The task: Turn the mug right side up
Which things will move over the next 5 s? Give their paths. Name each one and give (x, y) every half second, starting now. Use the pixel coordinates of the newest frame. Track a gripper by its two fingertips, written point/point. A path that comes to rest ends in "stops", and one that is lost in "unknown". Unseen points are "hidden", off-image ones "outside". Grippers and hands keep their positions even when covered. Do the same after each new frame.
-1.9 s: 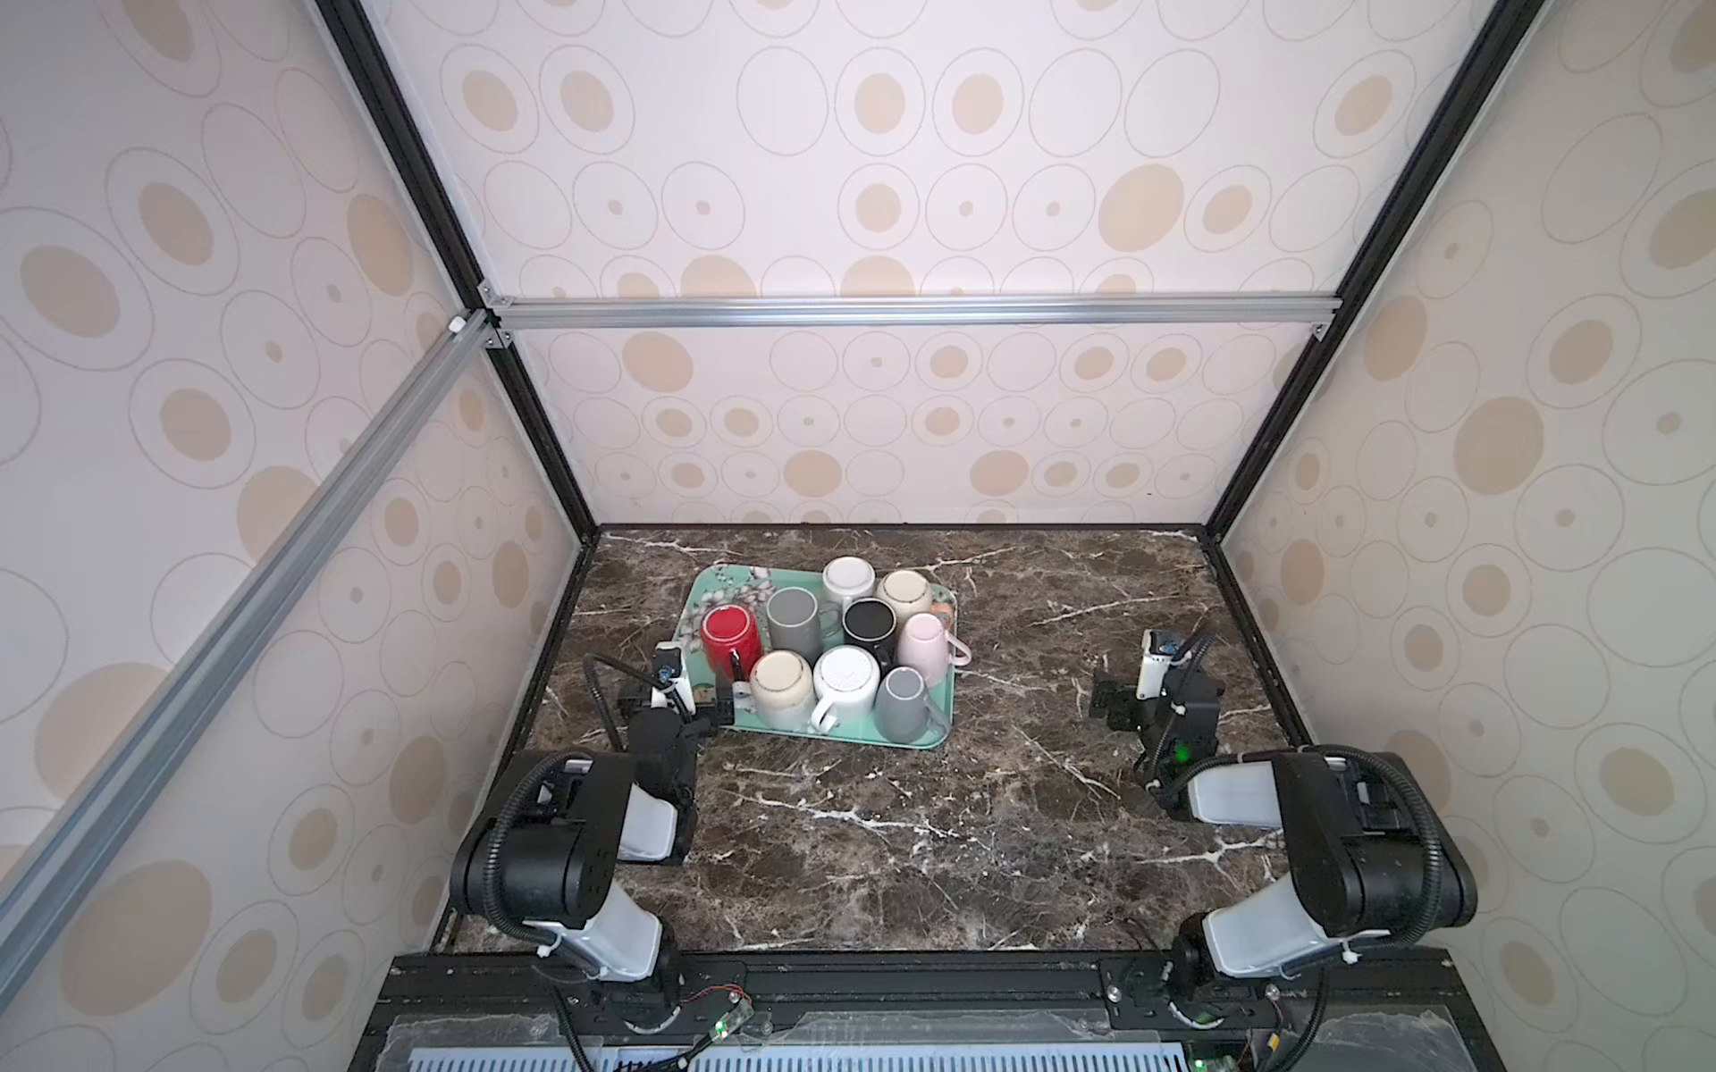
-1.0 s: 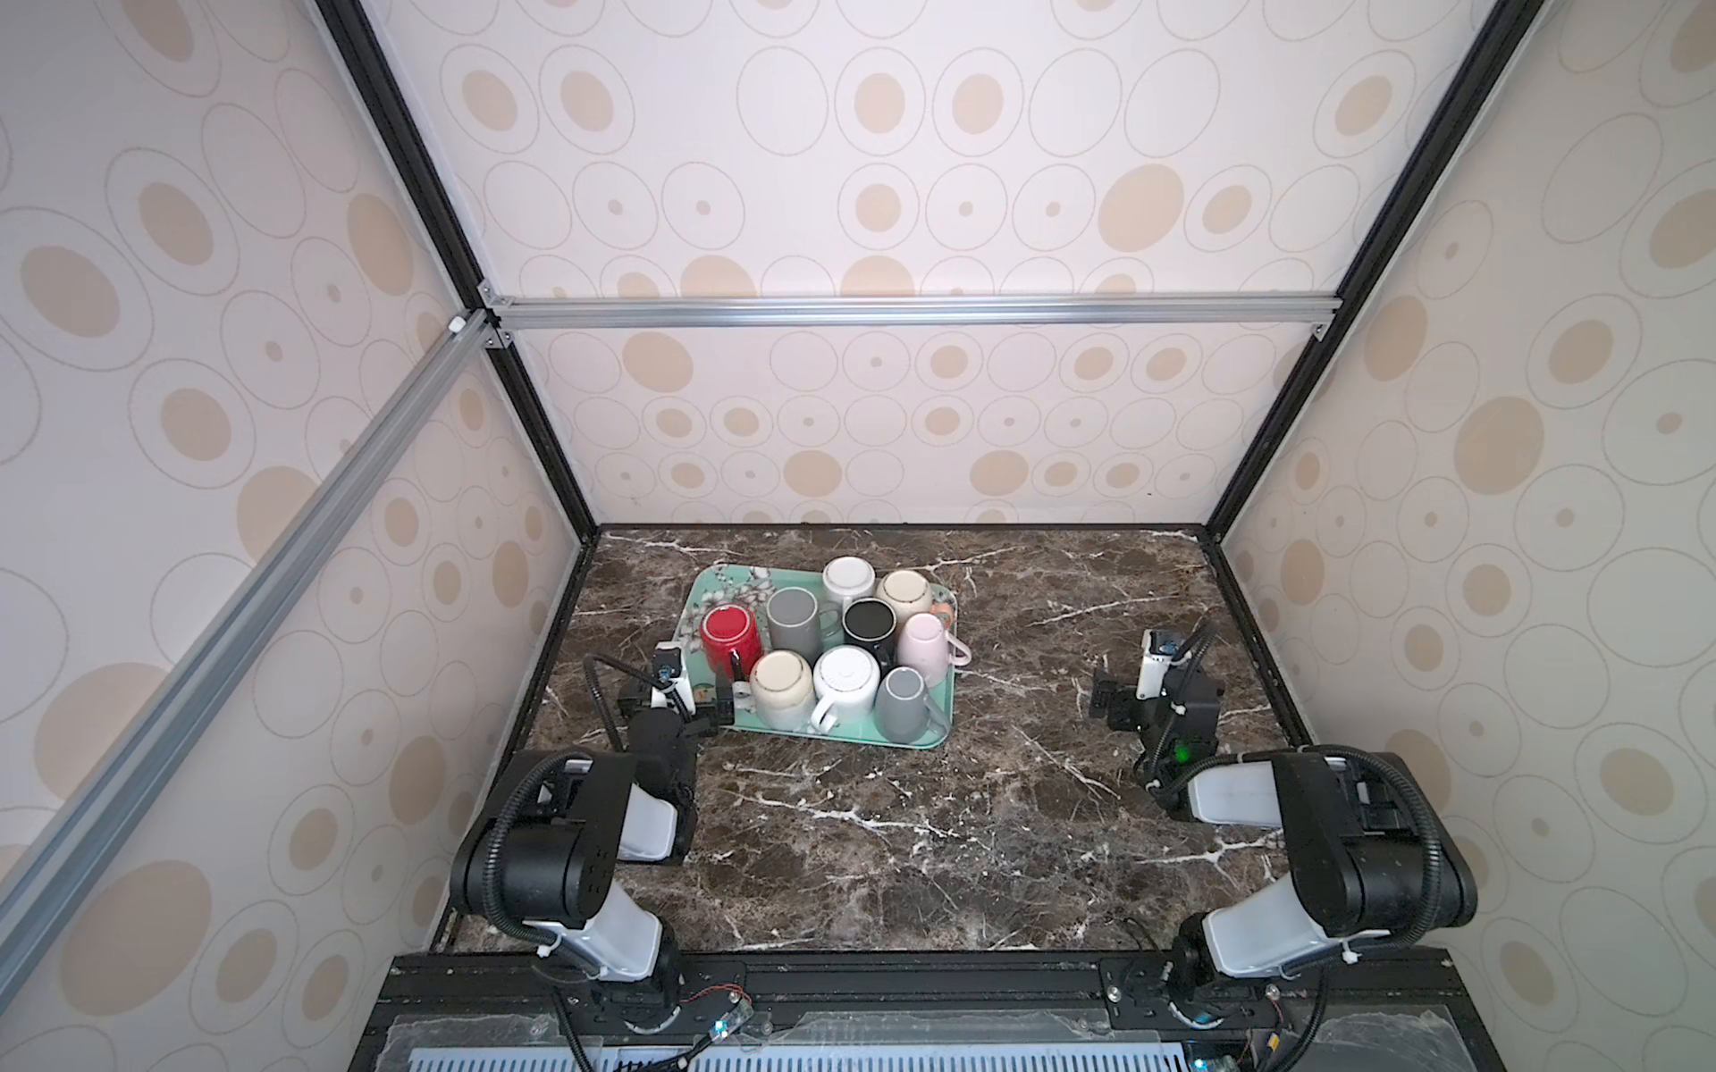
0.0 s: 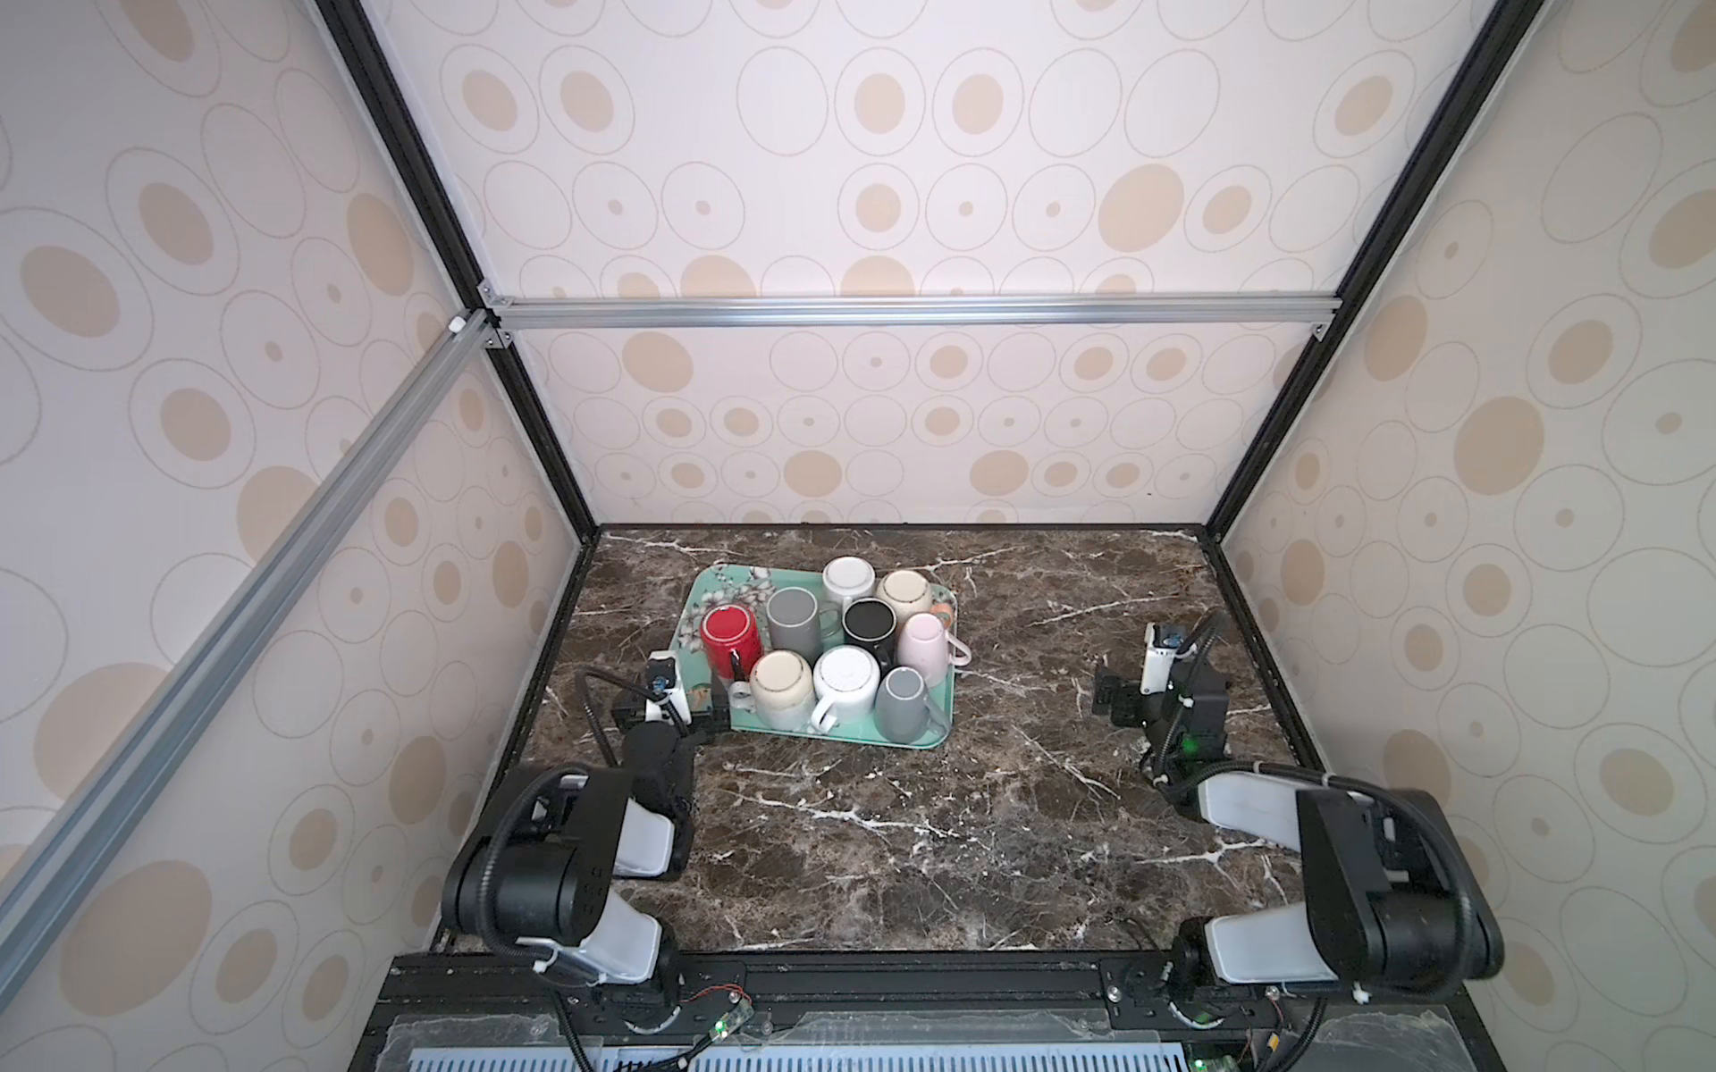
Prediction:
small gray mug: (904, 705) (904, 705) (904, 705) (906, 702) (909, 699) (912, 697) (917, 691) (924, 674) (923, 631) (915, 601) (914, 598)
robot's left gripper: (640, 676)/(712, 671) (586, 623)/(662, 596) (737, 702)/(780, 696) (833, 753)/(863, 755) (884, 768)/(903, 770) (901, 747)/(916, 748) (909, 740)/(929, 743) (902, 717)/(925, 722) (884, 686)/(917, 697) (856, 662)/(897, 684) (868, 632)/(897, 648)
robot's right gripper: (1103, 665)/(1168, 667) (1032, 618)/(1086, 611) (931, 710)/(968, 684) (928, 733)/(954, 714) (923, 723)/(941, 709) (934, 710)/(939, 706) (945, 691)/(950, 689) (955, 672)/(958, 670) (952, 645)/(955, 644) (928, 614)/(930, 614) (915, 625)/(918, 625)

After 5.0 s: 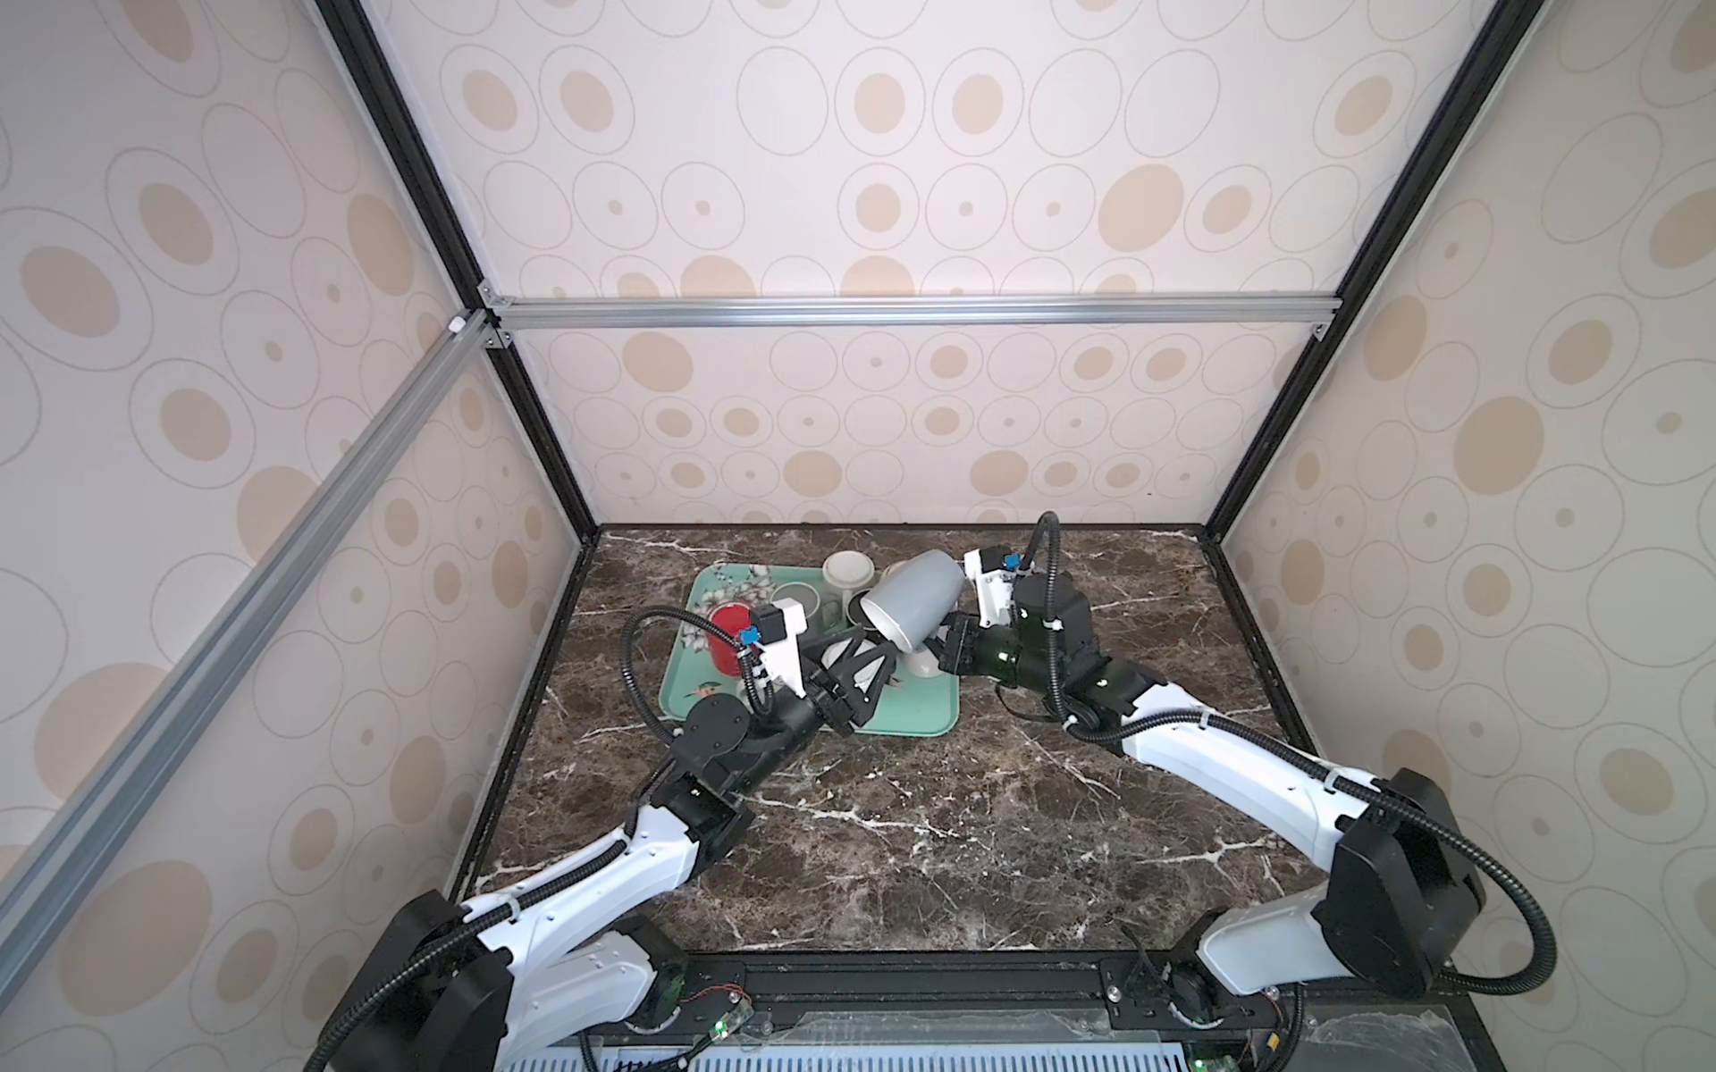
small gray mug: (914, 598) (914, 603) (904, 598) (806, 649) (754, 717) (728, 759) (707, 768) (692, 766) (697, 756) stops
robot's left gripper: (868, 632)/(897, 648) (906, 610)/(920, 619) (914, 607)/(916, 608) (820, 626)/(825, 626) (748, 738)/(755, 738) (736, 768)/(742, 768) (736, 773)/(742, 773) (724, 757)/(730, 757) (707, 724)/(738, 724) (773, 662)/(804, 665) (869, 707)/(895, 712)
robot's right gripper: (915, 625)/(918, 625) (914, 632)/(916, 632) (908, 632)/(925, 631) (924, 646)/(950, 639) (927, 683)/(954, 675) (916, 697)/(943, 690) (913, 695)/(941, 685) (919, 691)/(948, 679) (936, 682)/(965, 672) (952, 629)/(977, 621) (944, 633)/(966, 624)

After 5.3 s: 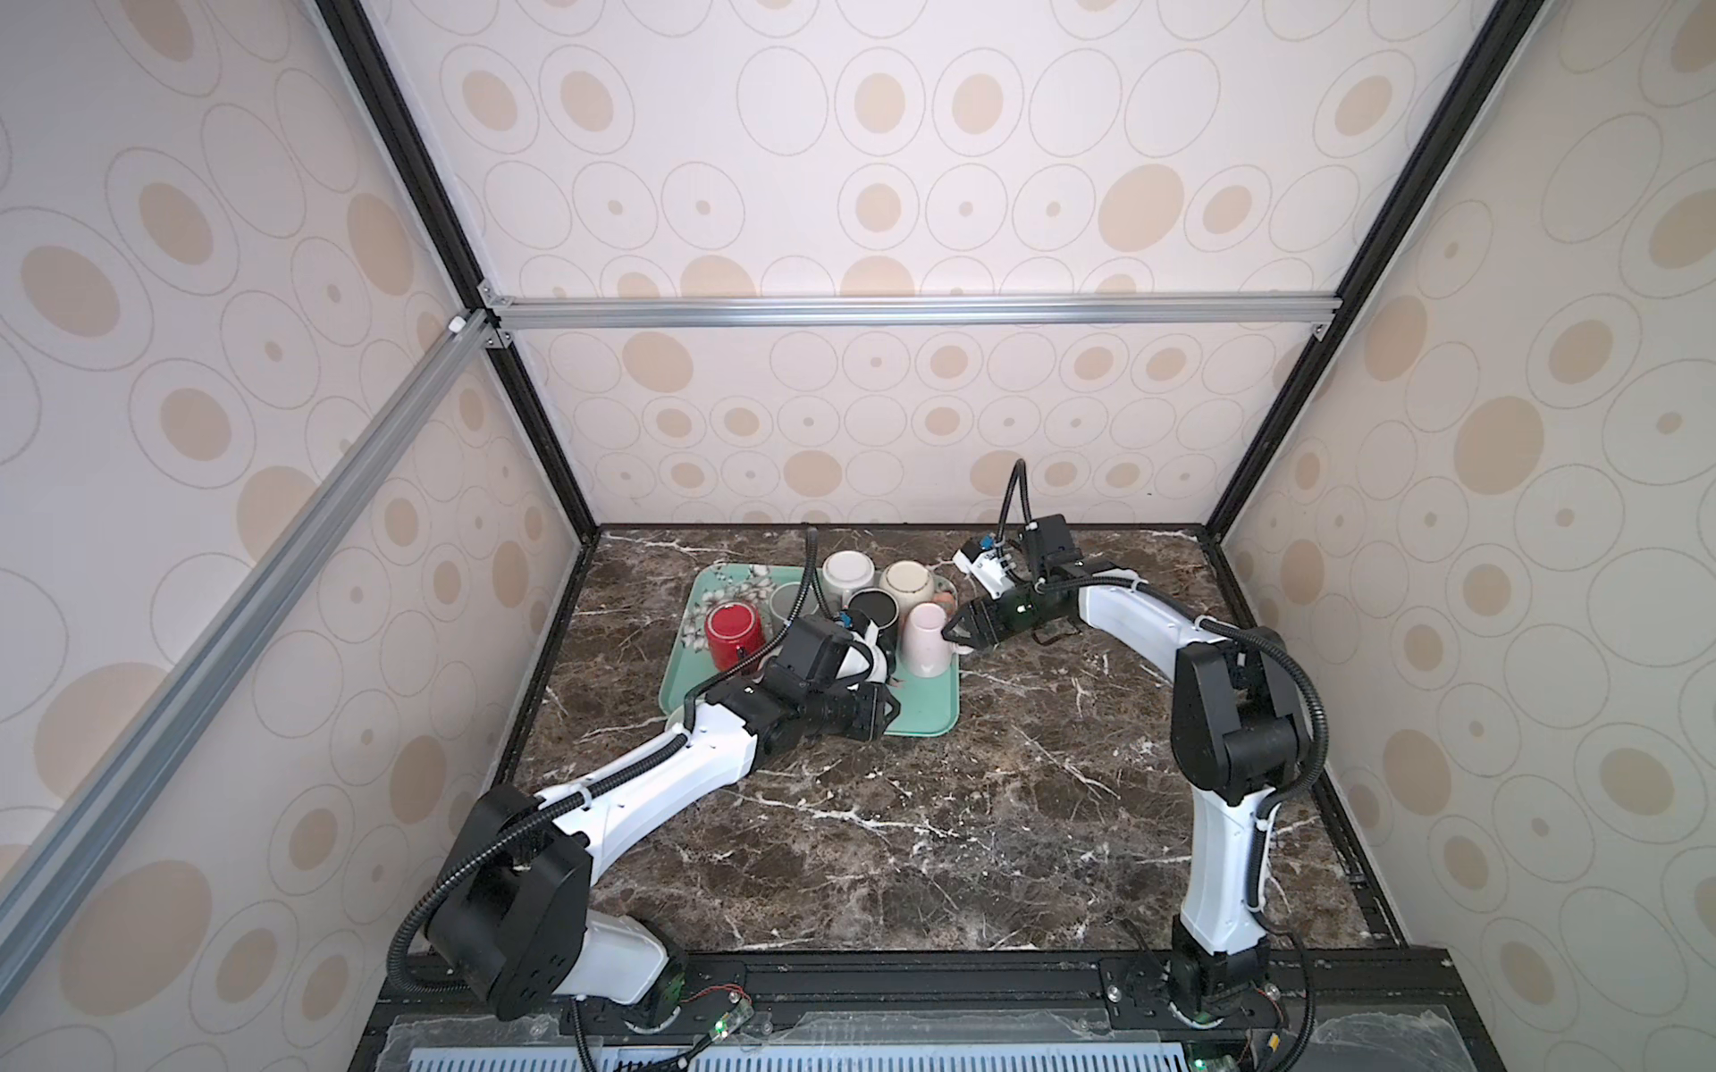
pink mug: (930, 638) (924, 639) (922, 648) (920, 645) (920, 635) (877, 614) (839, 608) (815, 609) (809, 607) (796, 653) (790, 732)
robot's left gripper: (875, 707)/(901, 711) (873, 723)/(899, 728) (871, 728)/(897, 732) (843, 702)/(874, 705) (780, 674)/(831, 672) (793, 639)/(831, 635) (804, 631)/(822, 630) (817, 622)/(817, 624) (824, 618)/(824, 619) (796, 631)/(802, 631) (841, 749)/(847, 751)
robot's right gripper: (943, 631)/(965, 620) (931, 643)/(949, 632) (926, 672)/(947, 657) (936, 672)/(941, 668) (933, 660)/(938, 657) (890, 641)/(893, 639) (848, 665)/(849, 663) (829, 660)/(829, 658) (829, 663)/(839, 652) (867, 656)/(891, 641) (884, 692)/(910, 681)

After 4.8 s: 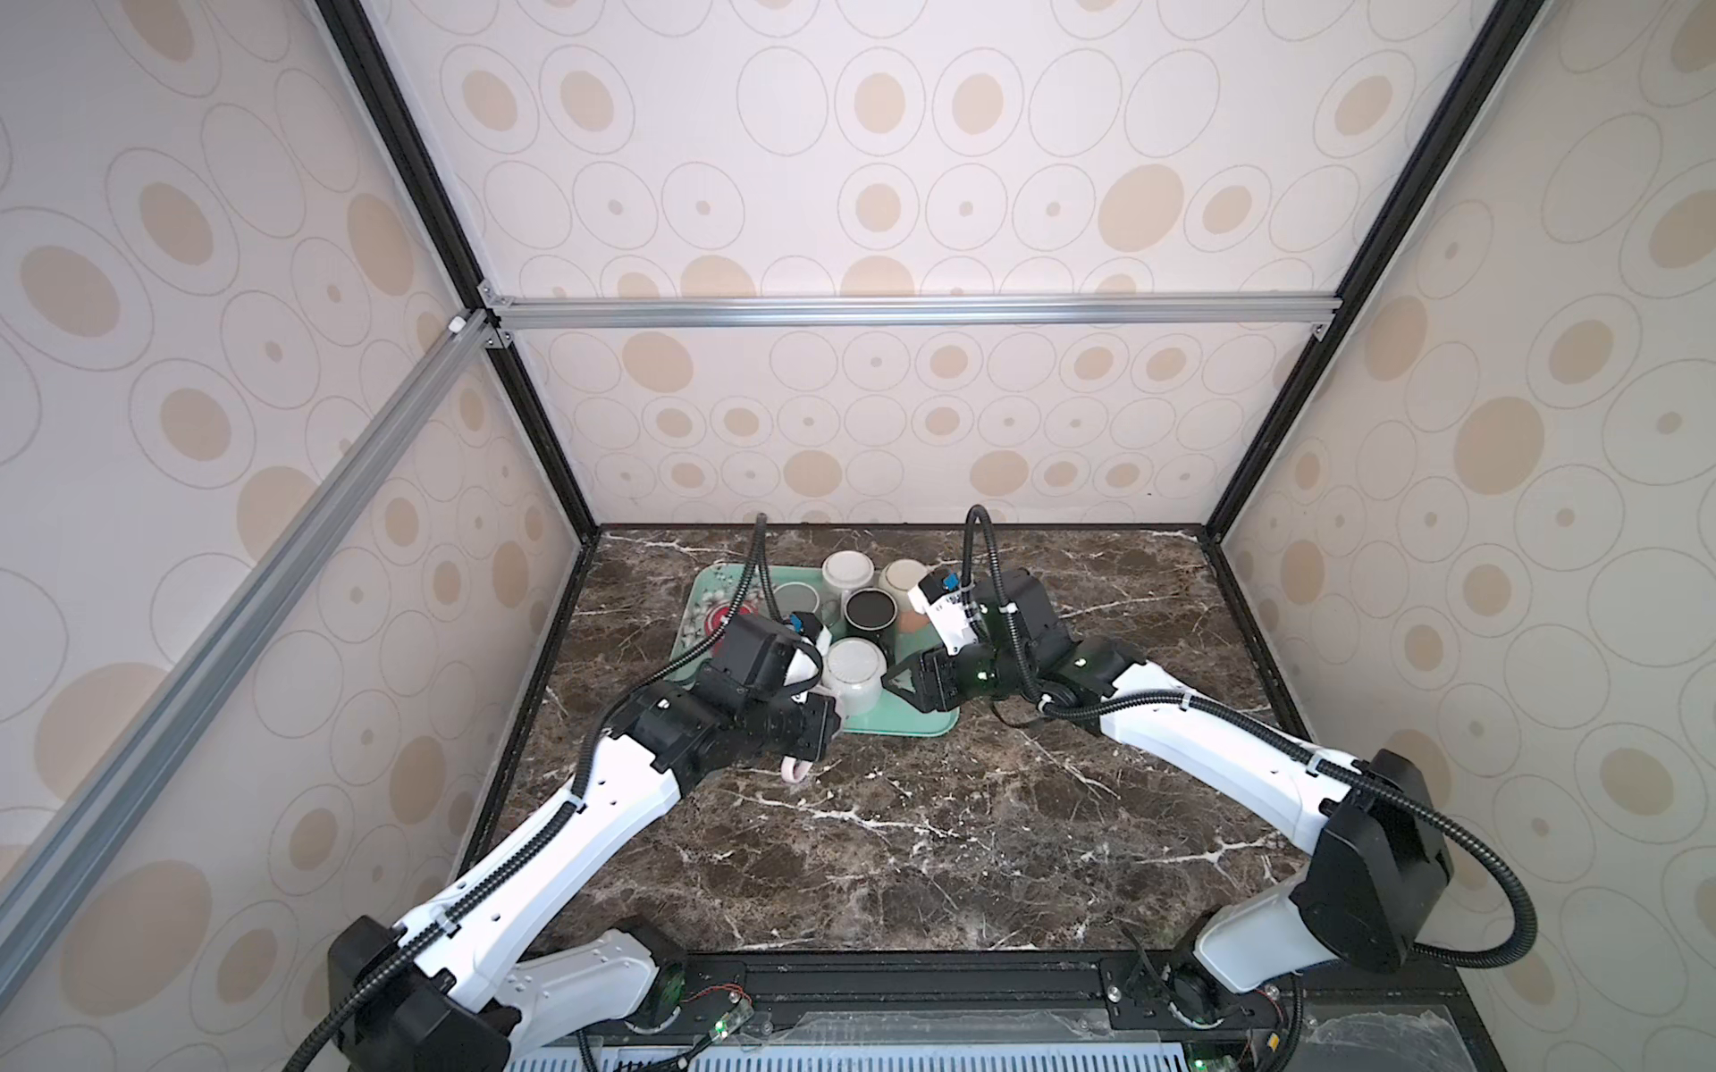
pink mug: (786, 716) (799, 766) (780, 775) (762, 766) stops
robot's left gripper: (829, 720)/(835, 721) (830, 783)/(836, 785) (800, 785)/(806, 788) (783, 774)/(789, 776) (772, 764)/(791, 771) (782, 712)/(808, 721) (802, 707)/(839, 718) (819, 706)/(852, 714) (826, 714)/(846, 719) (828, 718)/(838, 720) (825, 696)/(835, 698)
robot's right gripper: (880, 679)/(906, 667) (884, 693)/(910, 682) (888, 699)/(915, 686) (892, 697)/(919, 684) (892, 696)/(920, 684) (892, 696)/(919, 683) (892, 697)/(919, 684) (895, 696)/(923, 683) (903, 701)/(932, 687) (912, 698)/(942, 684) (923, 676)/(954, 664)

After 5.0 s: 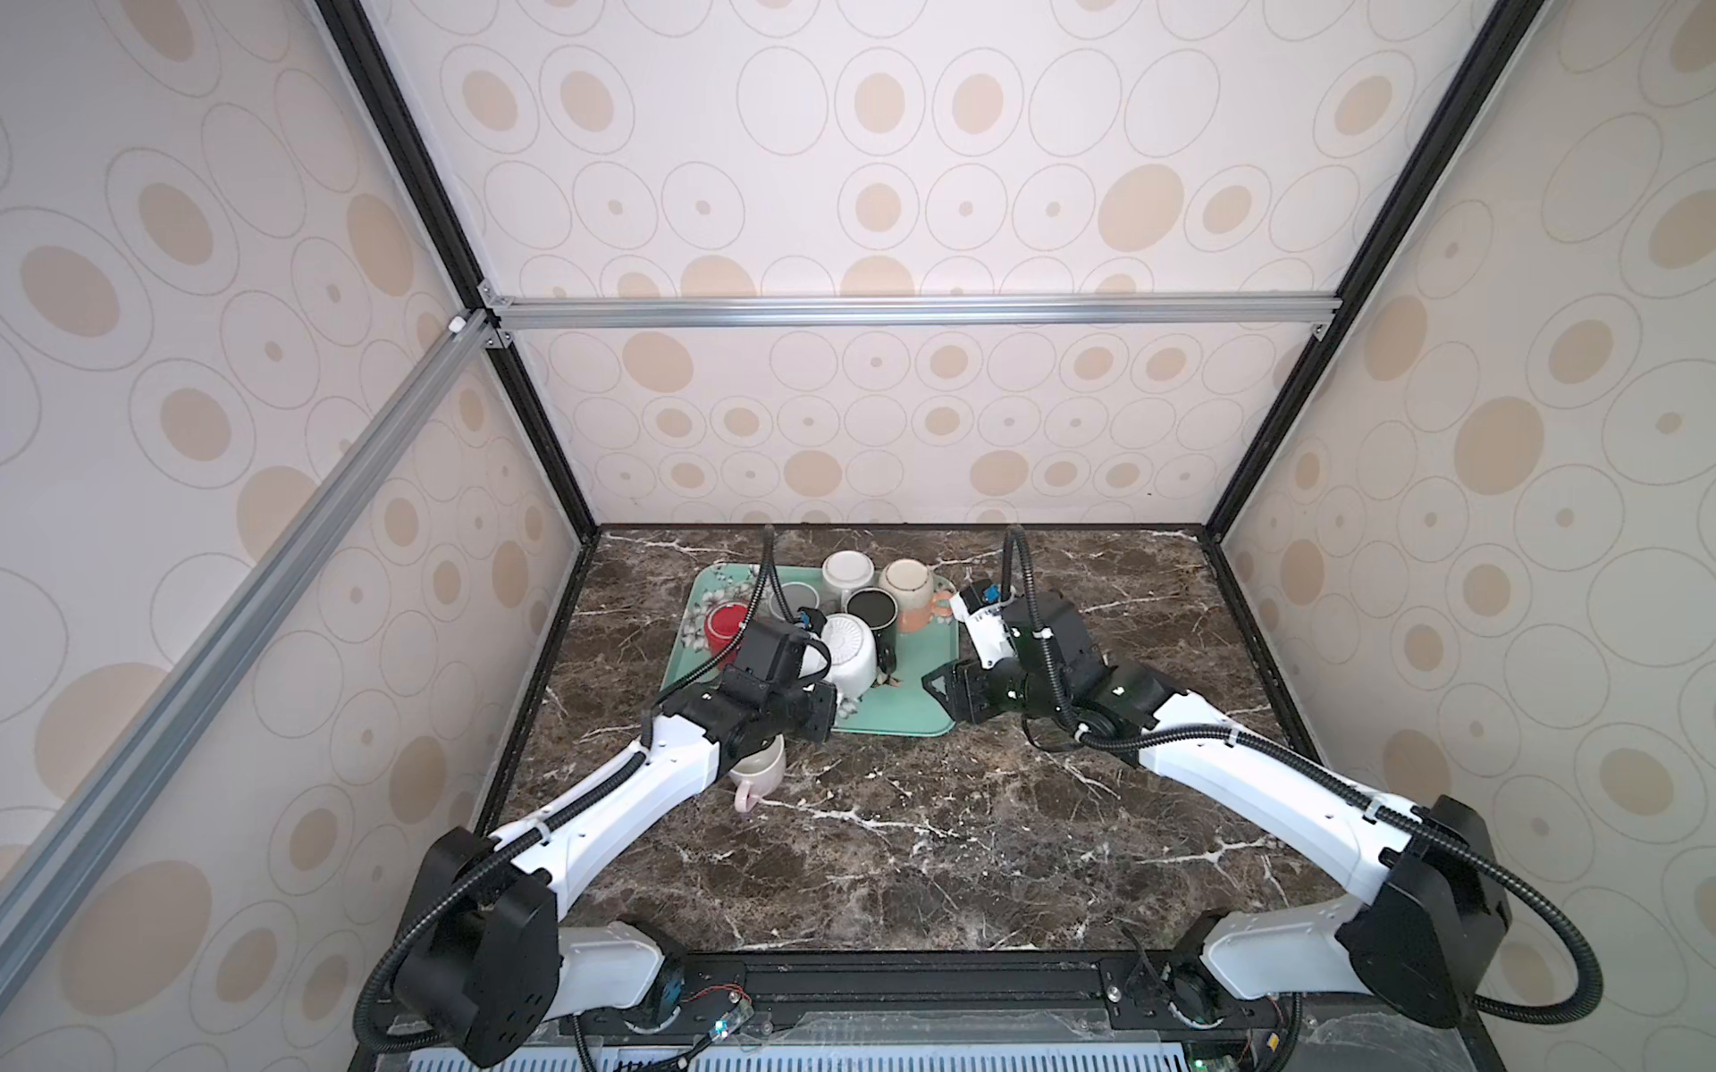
large white mug: (842, 657) (842, 603) (878, 592) (893, 598) (878, 615) (912, 673) (931, 745) (903, 775) (858, 771) (828, 765) (820, 761)
robot's left gripper: (825, 698)/(835, 700) (829, 655)/(839, 658) (859, 646)/(865, 648) (874, 649)/(877, 651) (862, 667)/(865, 667) (840, 677)/(855, 682) (763, 625)/(801, 626) (735, 626)/(779, 629) (725, 639)/(771, 643) stops
robot's right gripper: (922, 678)/(953, 666) (929, 636)/(957, 627) (936, 632)/(953, 621) (913, 609)/(911, 604) (887, 618)/(886, 616) (901, 662)/(903, 661) (914, 768)/(918, 766) (857, 796)/(861, 793) (805, 766)/(808, 763) (790, 769)/(797, 765) (778, 758)/(795, 748)

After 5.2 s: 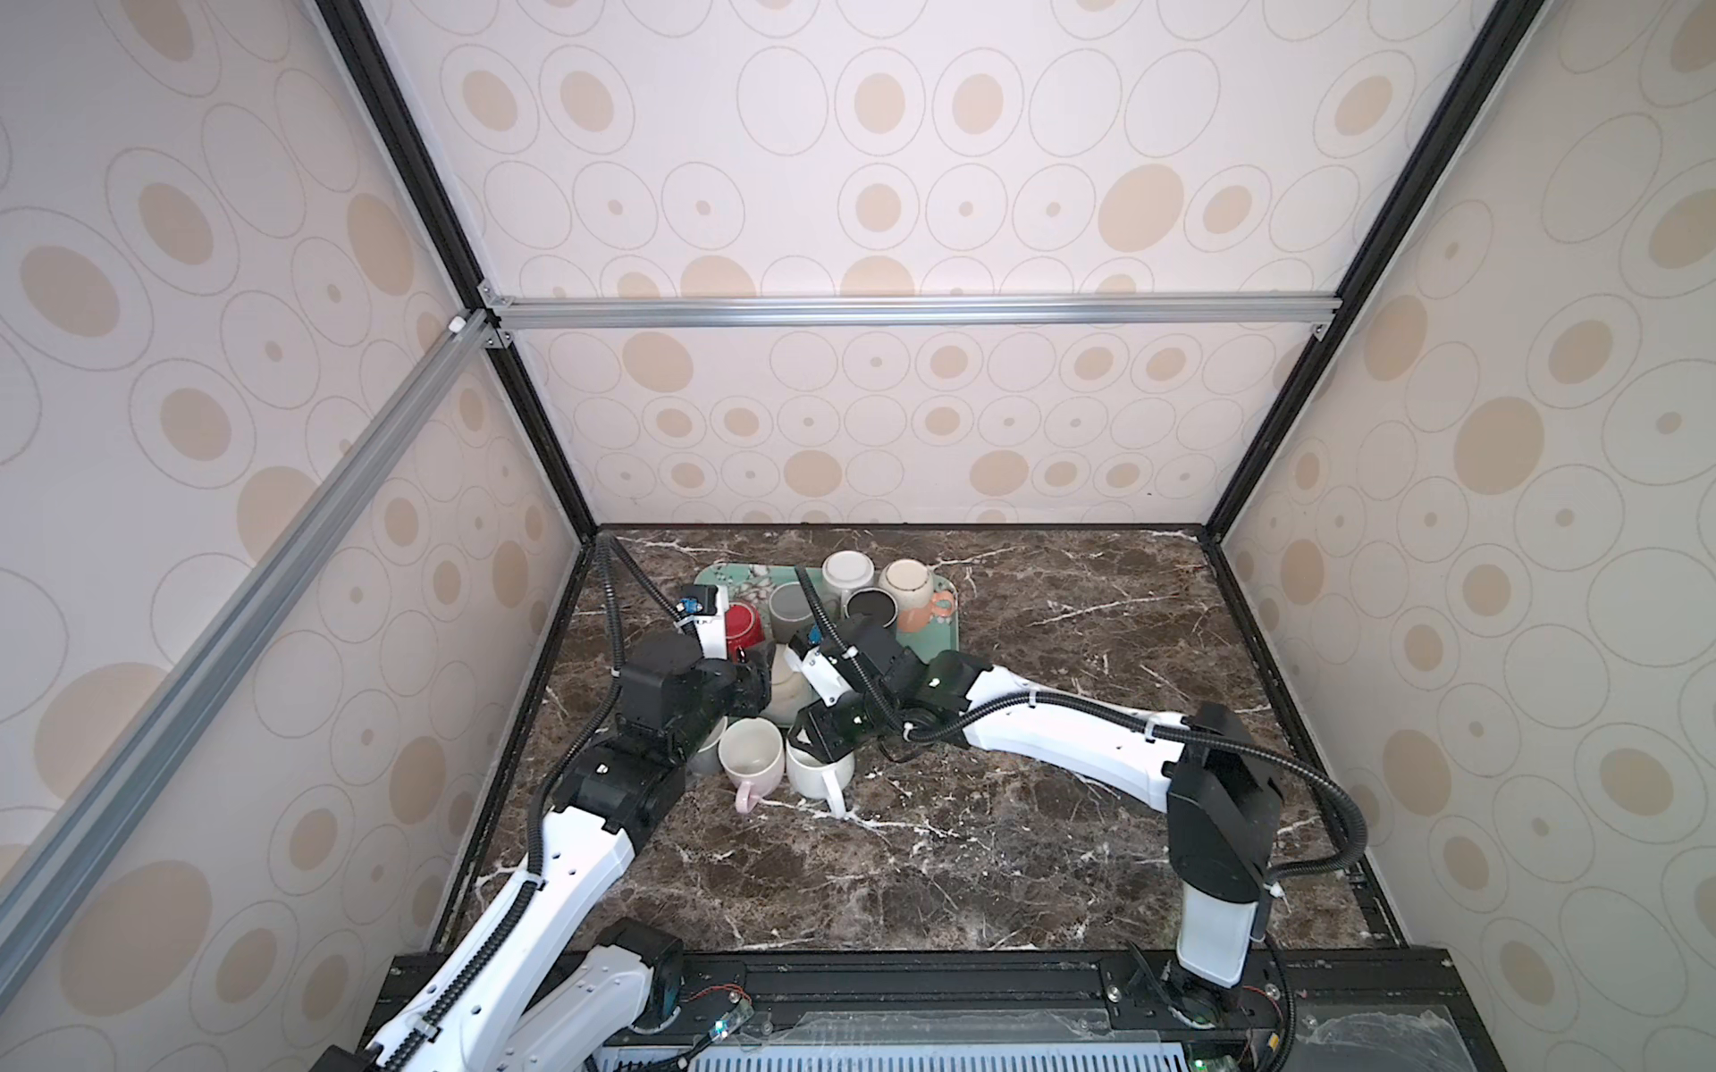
cream mug: (783, 686) (783, 686) (783, 686) (784, 686) (787, 686) (784, 684) (800, 681) (858, 674) (873, 673) stops
robot's left gripper: (726, 641)/(773, 644) (745, 641)/(789, 643) (746, 676)/(792, 677) (762, 670)/(804, 671) (790, 667)/(828, 668) (742, 656)/(785, 651) (768, 673)/(803, 666) (845, 682)/(879, 679) (824, 658)/(860, 668) (826, 694)/(855, 707) (837, 692)/(859, 703)
robot's right gripper: (783, 738)/(801, 727) (863, 707)/(883, 698) (917, 699)/(938, 693) (923, 705)/(944, 701) (924, 706)/(945, 702) (927, 712)/(948, 709) (928, 714)/(949, 710) stops

